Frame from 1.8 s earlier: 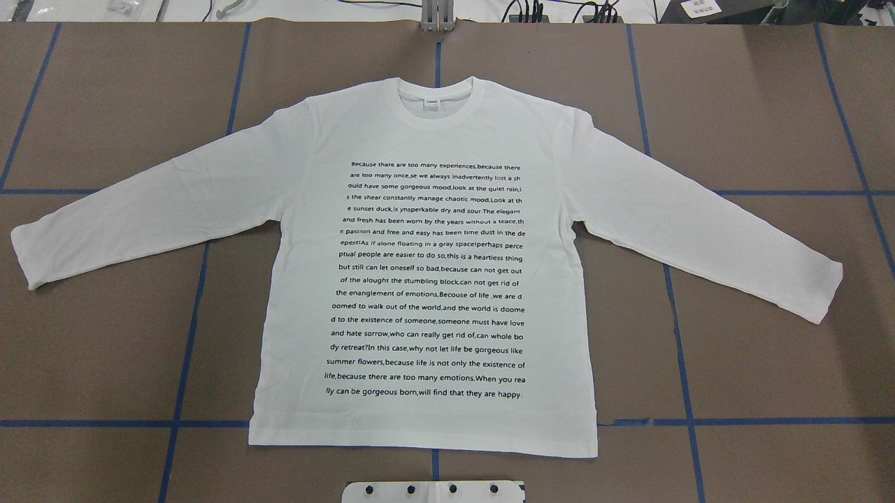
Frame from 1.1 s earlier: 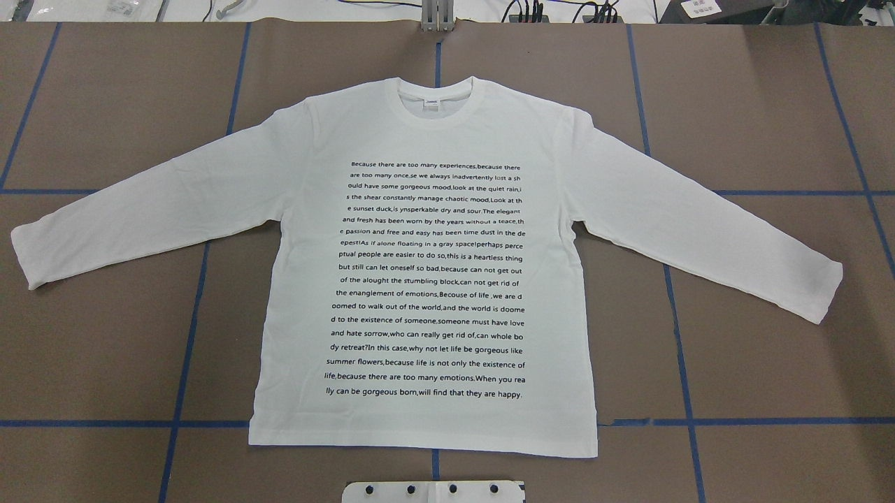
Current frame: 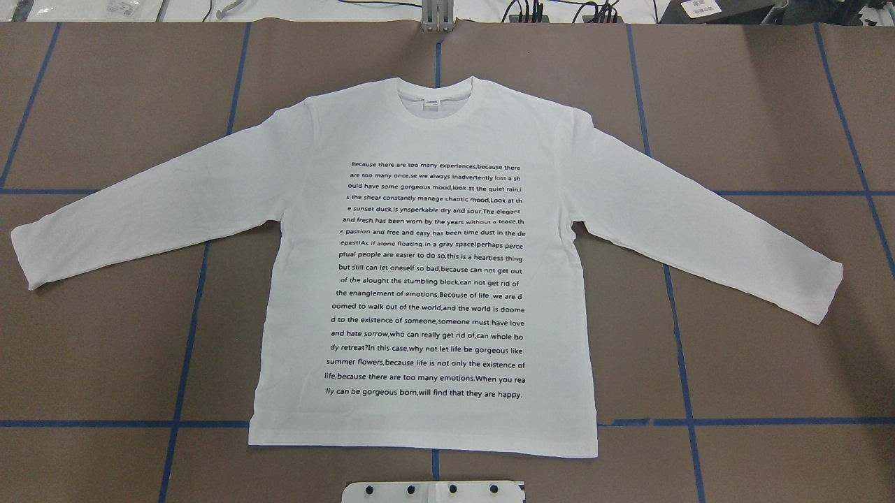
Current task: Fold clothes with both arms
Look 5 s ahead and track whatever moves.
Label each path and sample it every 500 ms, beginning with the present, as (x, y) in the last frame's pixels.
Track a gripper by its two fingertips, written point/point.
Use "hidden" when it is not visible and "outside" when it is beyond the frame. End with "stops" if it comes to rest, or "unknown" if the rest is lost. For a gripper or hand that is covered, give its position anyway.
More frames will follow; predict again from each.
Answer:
white long-sleeved printed shirt: (427, 263) (427, 263) (427, 263) (427, 263) (427, 263) (427, 263) (427, 263) (427, 262) (422, 260) (414, 258) (405, 256)
robot's right gripper: outside (841, 218)/(888, 216) (817, 253)/(856, 251) (821, 271)/(853, 268) (821, 273)/(847, 271) (823, 274)/(846, 272) (832, 272)/(837, 271) (842, 244)/(843, 243) (801, 153)/(801, 153) (691, 73)/(692, 73) (521, 41)/(522, 42)

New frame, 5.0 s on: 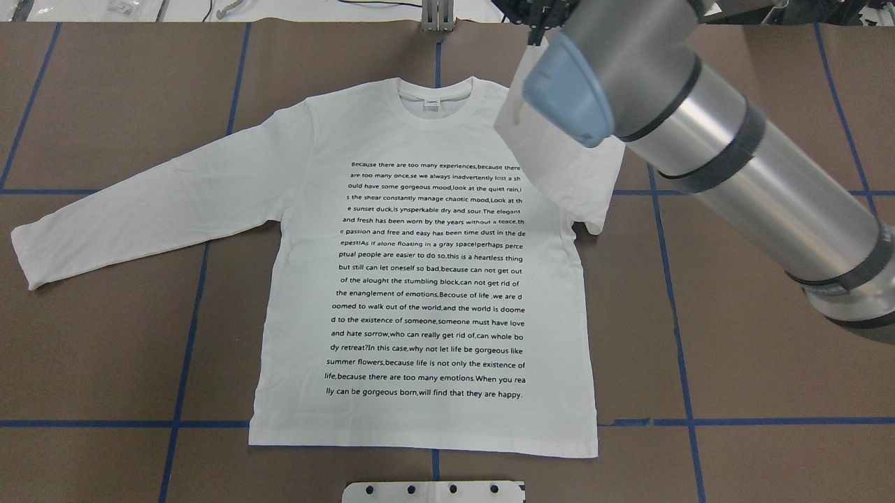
robot's left gripper: outside outside outside outside outside outside outside outside outside/(1, 258) (9, 252)/(35, 291) (12, 264)/(36, 299)
robot's right gripper: (533, 41)/(534, 41) (380, 68)/(381, 68) (329, 99)/(330, 99) (301, 95)/(304, 96) (267, 77)/(311, 93) (309, 43)/(369, 60) (433, 28)/(493, 37) (594, 59)/(651, 58) (706, 123)/(761, 119) (738, 152)/(793, 147) (745, 158)/(801, 153)

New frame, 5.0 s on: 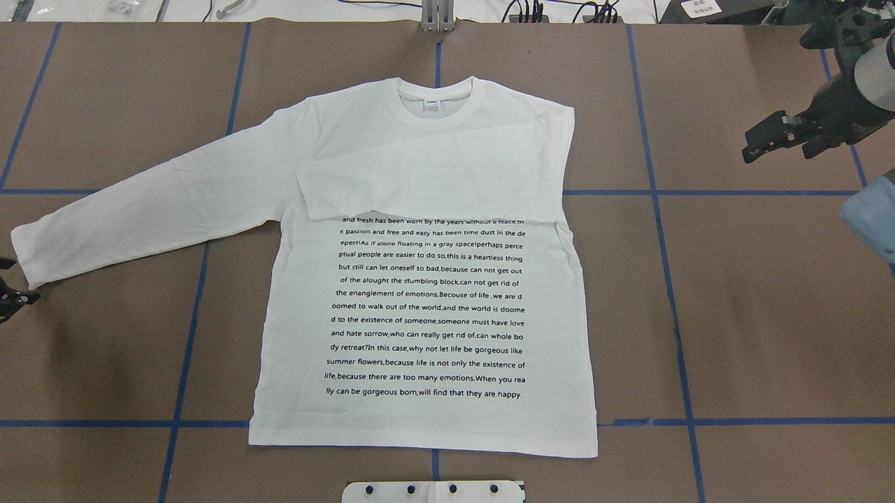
white long-sleeved printed shirt: (394, 265) (394, 265) (394, 265) (398, 265) (405, 263) (414, 262) (420, 266) (426, 270) stops
robot's left gripper: (12, 263)/(36, 299) (19, 267)/(38, 295) (36, 275)/(38, 278) (51, 247)/(52, 248) (83, 136)/(83, 137) (186, 39)/(187, 40) (369, 64)/(370, 64) (492, 150)/(493, 151) (510, 195)/(527, 200) (464, 187)/(511, 208) (344, 144)/(385, 173)
robot's right gripper: (745, 158)/(801, 153) (748, 159)/(804, 154) (747, 158)/(803, 153) (747, 158)/(803, 153) (747, 158)/(803, 153) (747, 158)/(803, 153) (747, 158)/(803, 154) (749, 158)/(806, 154) (748, 156)/(804, 152) (708, 149)/(762, 141) (606, 168)/(659, 157)

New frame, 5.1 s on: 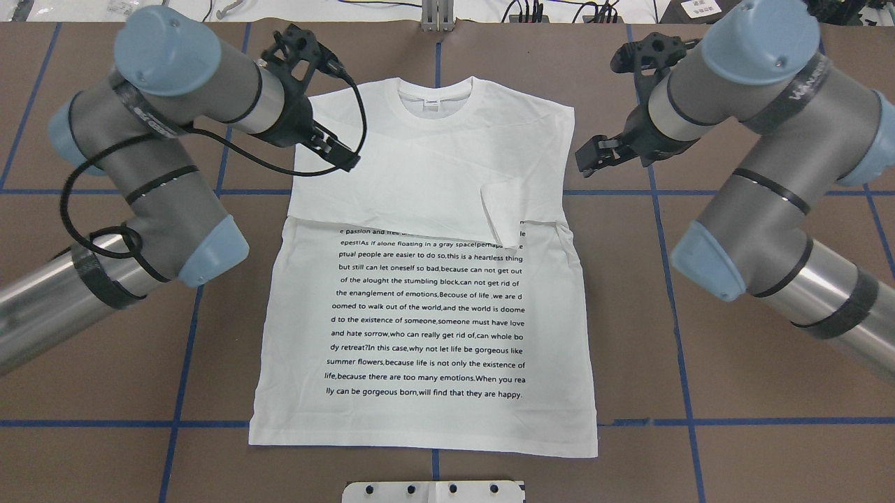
robot's left gripper: (319, 131)/(358, 162) (255, 109)/(288, 145) (250, 110)/(283, 145) (250, 110)/(283, 146) (250, 111)/(283, 146) (248, 112)/(282, 147) (221, 134)/(261, 162) (196, 231)/(245, 248) (236, 366)/(286, 371) (259, 410)/(296, 410) (248, 414)/(283, 414)
robot's right gripper: (586, 171)/(640, 161) (503, 183)/(554, 173) (477, 218)/(525, 204) (485, 230)/(532, 214) (506, 228)/(551, 210) (580, 224)/(626, 199) (570, 220)/(623, 204) (541, 278)/(600, 281) (527, 374)/(587, 384) (539, 394)/(596, 403) (541, 395)/(598, 403)

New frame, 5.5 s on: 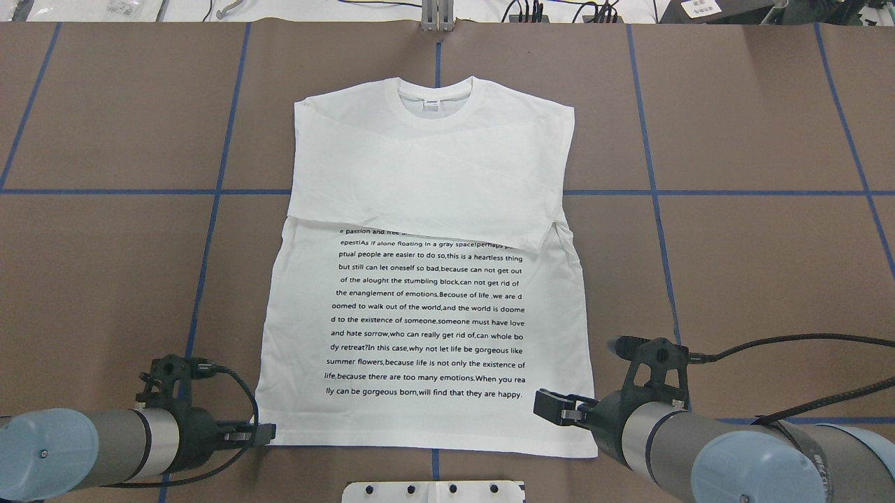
robot's left gripper: (244, 428)/(276, 429) (256, 432)/(274, 433) (266, 434)/(268, 434) (275, 434)/(277, 434) stops
robot's right gripper: (541, 396)/(599, 404) (542, 397)/(599, 404) (543, 404)/(600, 411) (559, 421)/(613, 430) (573, 431)/(609, 441) (575, 442)/(612, 450) (576, 451)/(609, 458) (581, 449)/(609, 455) (583, 450)/(610, 455) (573, 452)/(600, 457) (573, 448)/(599, 452)

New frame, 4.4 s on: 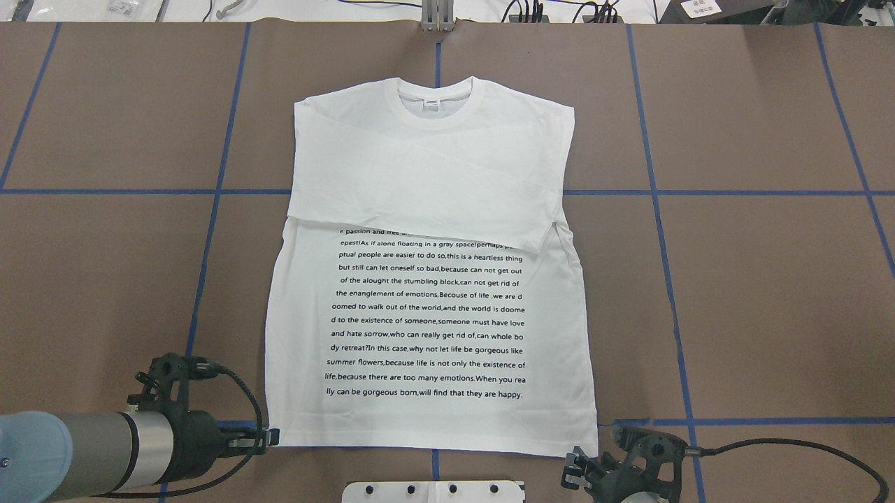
white long-sleeved printed shirt: (429, 271) (429, 271) (429, 271) (427, 290) (408, 334) (400, 297) (396, 266) (393, 256) (388, 249) stops
robot's left gripper: (277, 435)/(278, 435) (276, 435)/(278, 435) (277, 435)/(279, 435) (265, 447)/(267, 447) (200, 488)/(202, 488) (212, 353)/(214, 354) (202, 237)/(204, 237) (240, 181)/(241, 181) (227, 163)/(228, 164) (230, 167)/(231, 167) (225, 164)/(242, 169)
robot's right gripper: (575, 451)/(602, 457) (572, 449)/(599, 454) (582, 443)/(589, 444) (598, 430)/(600, 431) (642, 436)/(644, 437) (618, 347)/(621, 348) (580, 235)/(582, 235) (547, 185)/(549, 186) (519, 170)/(521, 170) (523, 161)/(524, 161) (504, 158)/(530, 160)

